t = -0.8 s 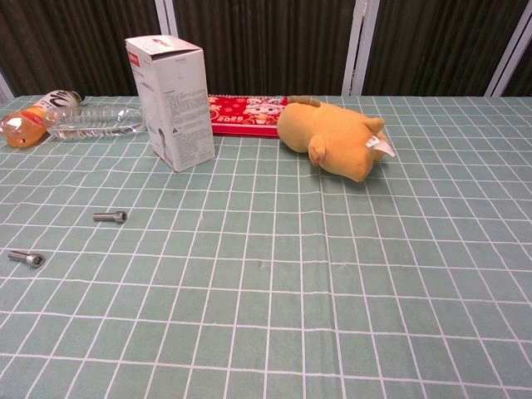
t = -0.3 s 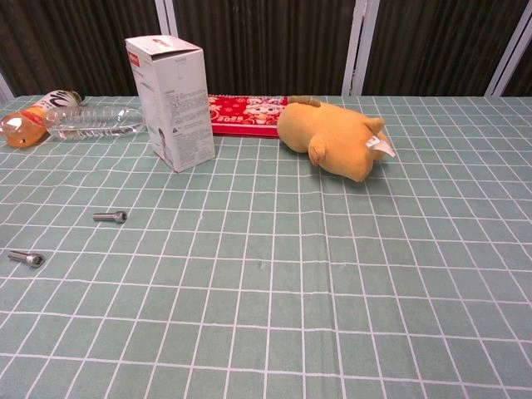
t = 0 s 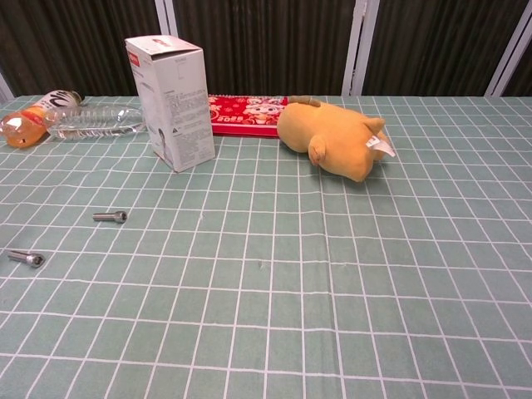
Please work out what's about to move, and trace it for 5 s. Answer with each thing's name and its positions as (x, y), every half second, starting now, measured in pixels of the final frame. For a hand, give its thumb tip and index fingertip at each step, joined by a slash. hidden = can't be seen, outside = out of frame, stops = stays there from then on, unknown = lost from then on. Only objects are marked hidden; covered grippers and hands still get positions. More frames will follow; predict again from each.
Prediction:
silver socket head bolt: (27, 259) (27, 259) (27, 259) (27, 259) (26, 258) (28, 253) (37, 254) (49, 258) (55, 260) stops
black and silver robot hand: outside (0, 253)/(18, 233) (9, 263)/(24, 248) (12, 263)/(23, 250) (15, 262)/(22, 251) (15, 255)/(21, 245) (22, 254)/(30, 243) (35, 257)/(42, 246) (42, 258)/(54, 246) (36, 236)/(55, 218) (33, 192)/(56, 170)

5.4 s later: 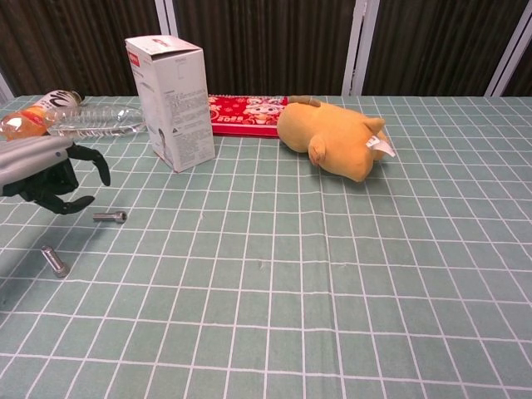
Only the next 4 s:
silver socket head bolt: (111, 217) (111, 217) (111, 217) (110, 218) (112, 218) (116, 216) (120, 214) (123, 213) (125, 213)
black and silver robot hand: (92, 199)/(107, 184) (102, 211)/(114, 199) (98, 221)/(107, 210) (98, 223)/(104, 213) (100, 221)/(104, 211) (103, 218)/(107, 209) (108, 213)/(111, 205) (112, 212)/(119, 200) (116, 212)/(128, 196)

